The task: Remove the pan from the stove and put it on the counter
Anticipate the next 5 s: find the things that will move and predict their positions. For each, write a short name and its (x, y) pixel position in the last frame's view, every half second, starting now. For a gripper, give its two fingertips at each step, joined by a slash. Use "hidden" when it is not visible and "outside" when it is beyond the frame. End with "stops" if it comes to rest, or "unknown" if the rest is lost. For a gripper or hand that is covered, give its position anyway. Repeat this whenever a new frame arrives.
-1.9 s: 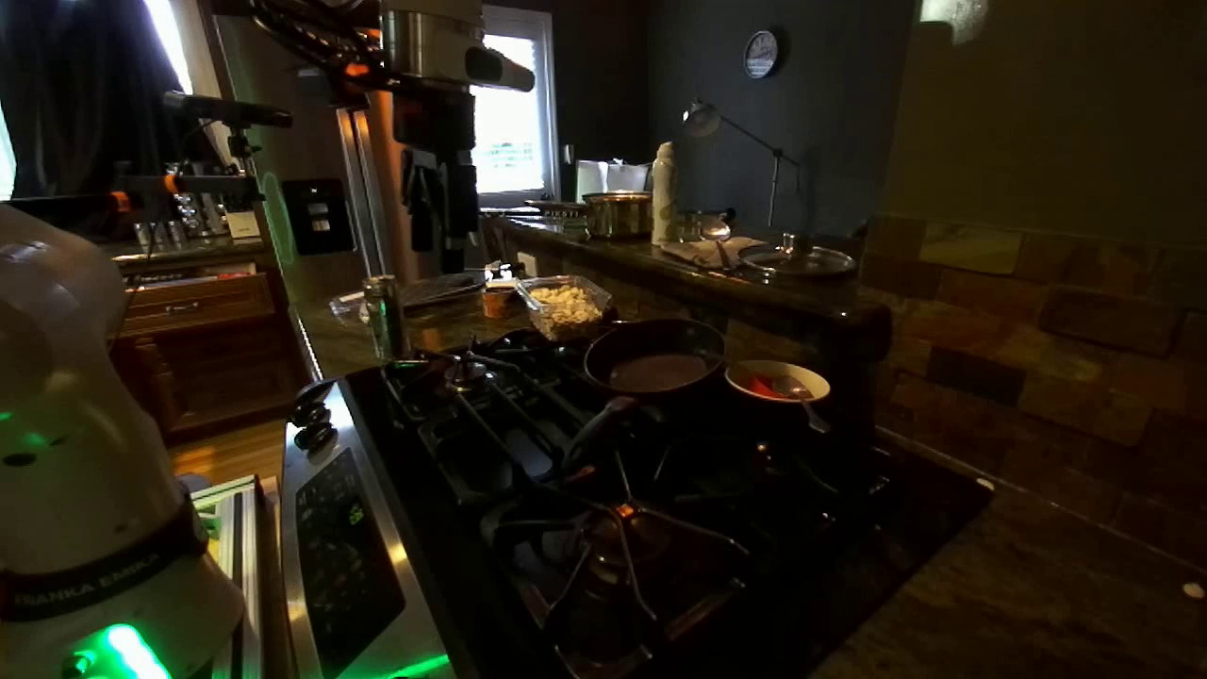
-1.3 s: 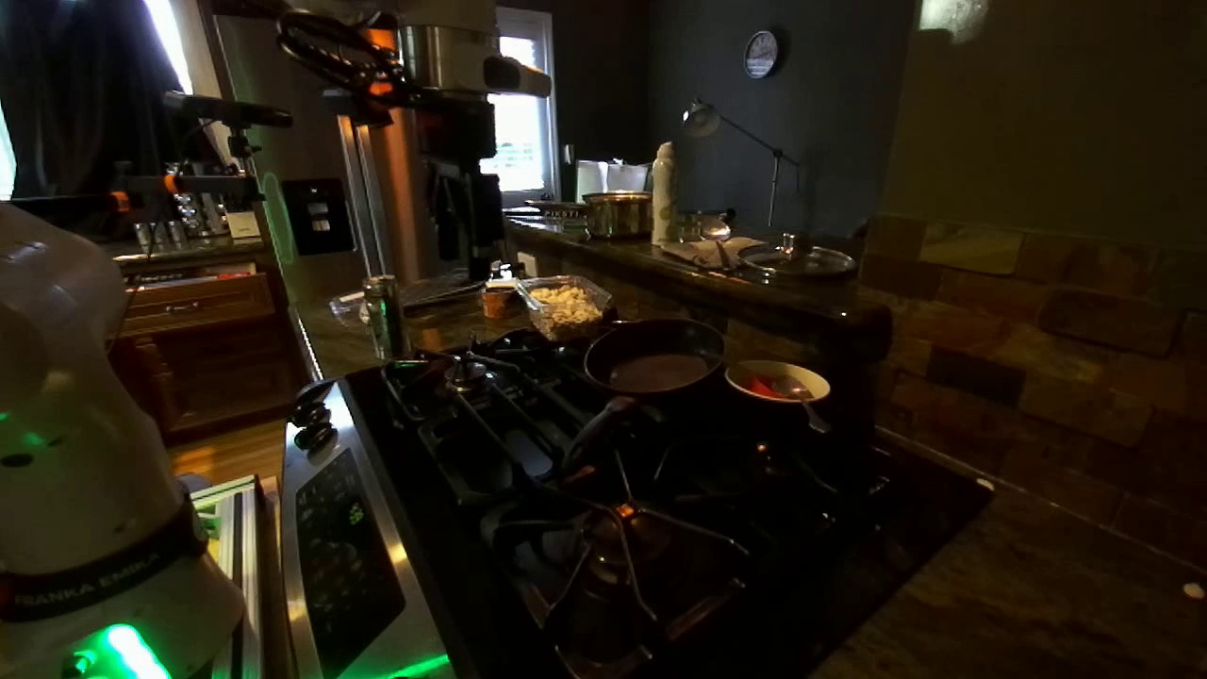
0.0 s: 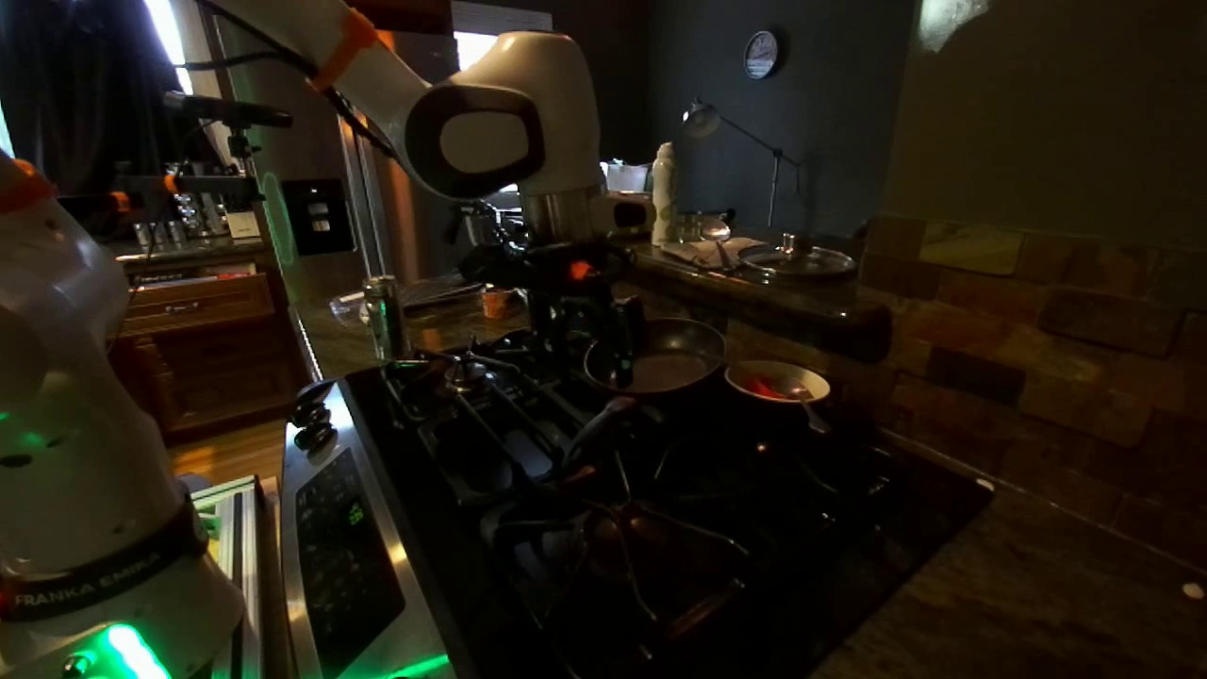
gripper: (623, 383)/(565, 369) (634, 410)/(577, 393) (632, 426)/(585, 409) (627, 427)/(600, 417) (628, 386)/(600, 379) (623, 336)/(595, 329) (618, 314)/(589, 306) (614, 375)/(577, 356) (635, 414)/(584, 394) (647, 418)/(599, 402) (638, 423)/(609, 410)

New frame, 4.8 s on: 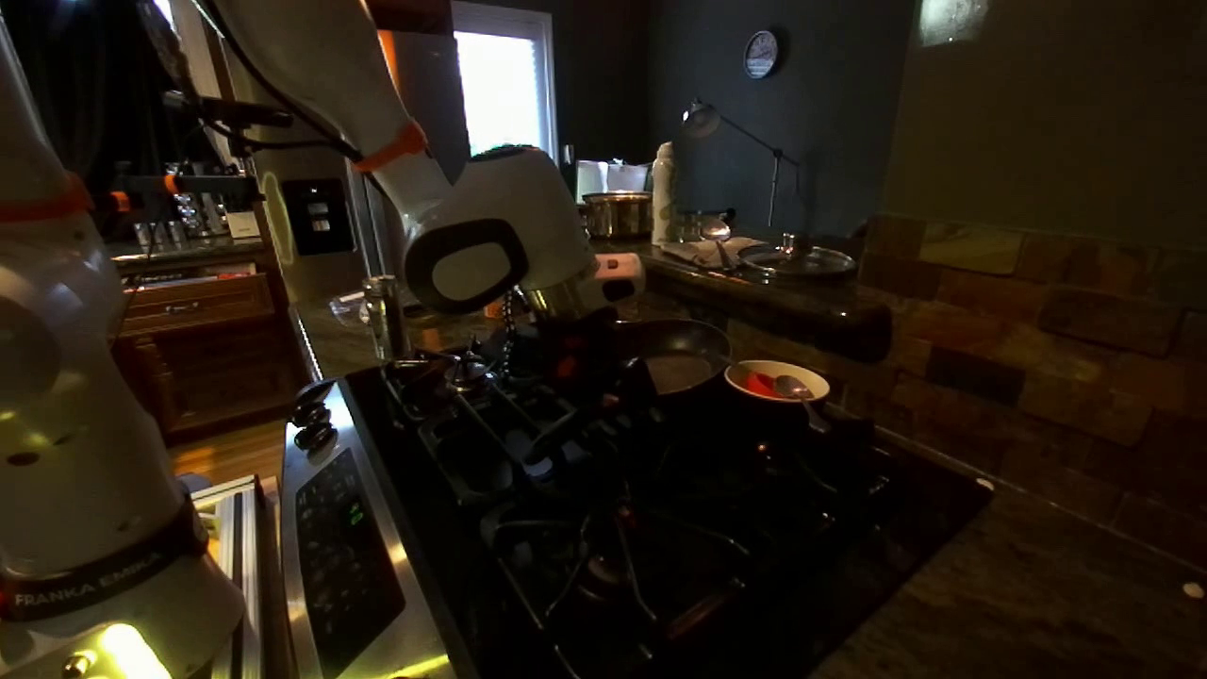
black frying pan: (651, 370) (659, 361) (668, 317) (646, 283) (652, 272) (688, 276) (776, 301) (872, 342) (905, 362) (953, 385) (1019, 453)
gripper: (643, 423)/(602, 407) (637, 424)/(615, 415) (631, 365)/(628, 365) (588, 337)/(588, 337) (602, 317)/(602, 317) (605, 329)/(605, 329) (682, 361)/(682, 361) (758, 418)/(758, 418) (770, 416)/(770, 416) (800, 479)/(800, 479) (889, 533)/(889, 533)

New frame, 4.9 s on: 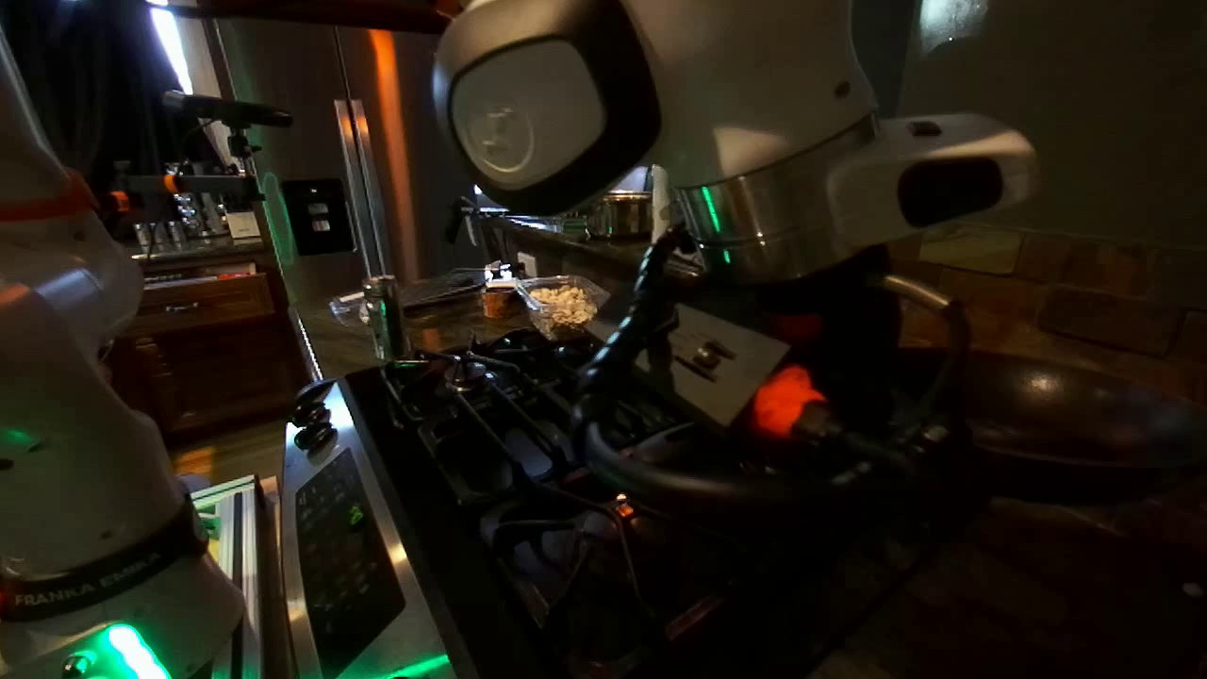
black frying pan: (1003, 422) (1062, 538) (1041, 510) (1060, 588) (1073, 630) (1060, 621) (1050, 611) stops
gripper: (868, 506)/(868, 506) (913, 607)/(913, 607) (910, 592)/(910, 592) (947, 599)/(947, 599) (980, 673)/(980, 673) outside outside outside outside/(931, 637) (1075, 617)/(911, 538) (986, 454)/(847, 425)

